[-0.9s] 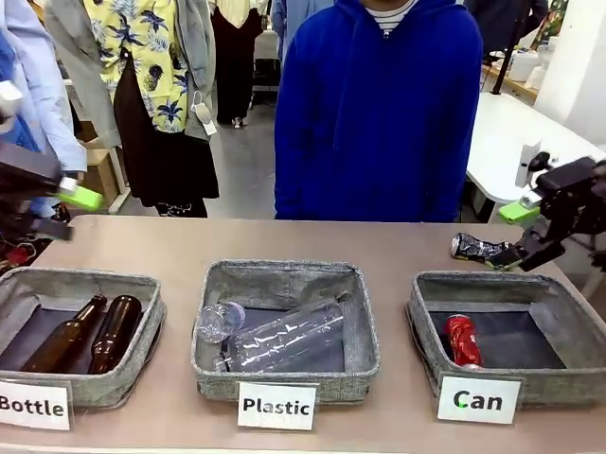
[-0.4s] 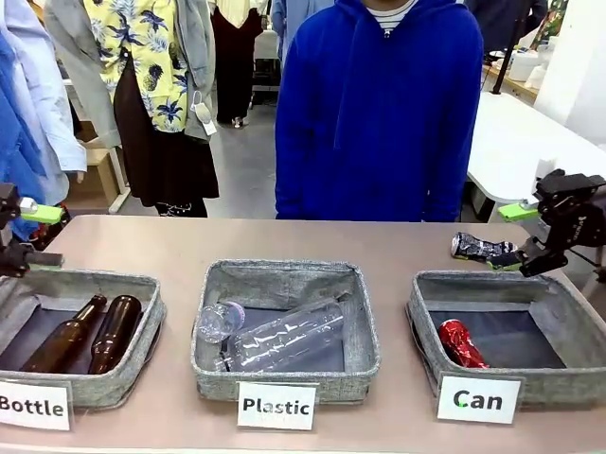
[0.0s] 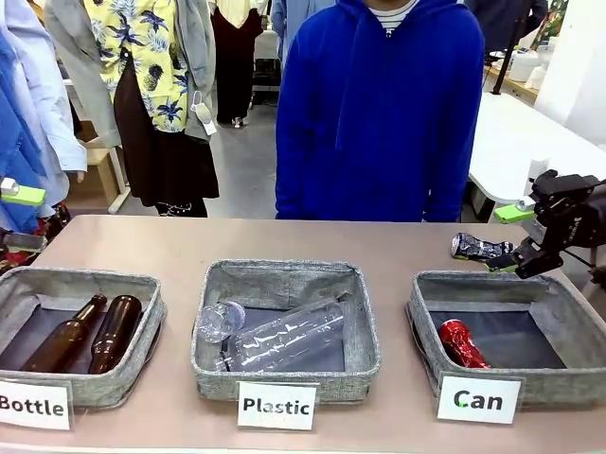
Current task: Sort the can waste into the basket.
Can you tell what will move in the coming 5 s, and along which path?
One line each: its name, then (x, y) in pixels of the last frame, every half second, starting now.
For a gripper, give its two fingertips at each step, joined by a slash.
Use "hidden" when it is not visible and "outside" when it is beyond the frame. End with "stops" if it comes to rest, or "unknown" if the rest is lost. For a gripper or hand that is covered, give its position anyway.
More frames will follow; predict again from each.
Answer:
robot's right gripper: (487, 266)/(495, 217) (487, 268)/(492, 222) (504, 276)/(476, 270) (535, 255)/(501, 262) (525, 248)/(497, 259) (496, 207)/(500, 232) (493, 221)/(504, 247) (486, 234)/(495, 259) (475, 248)/(481, 271) (477, 257)/(478, 263) (476, 255)/(478, 261)

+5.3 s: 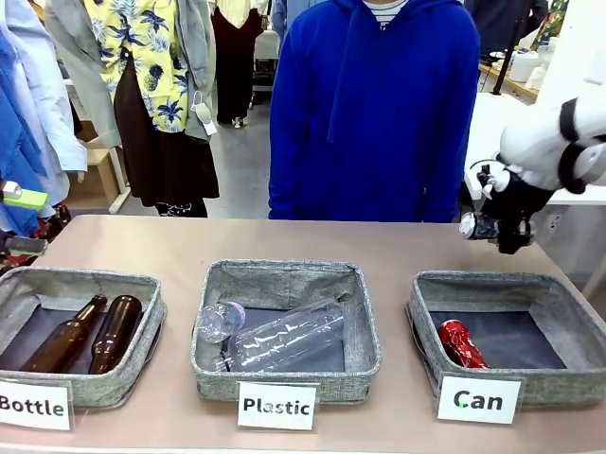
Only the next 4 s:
crushed black can: (497, 228) (533, 246) (550, 287) (547, 317) (533, 348) (529, 345) stops
robot's right gripper: (484, 249)/(484, 249) (523, 271)/(523, 271) (542, 307)/(556, 324) (540, 304)/(556, 323) (531, 288)/(561, 325) (453, 236)/(467, 251) (455, 209)/(482, 205) stops

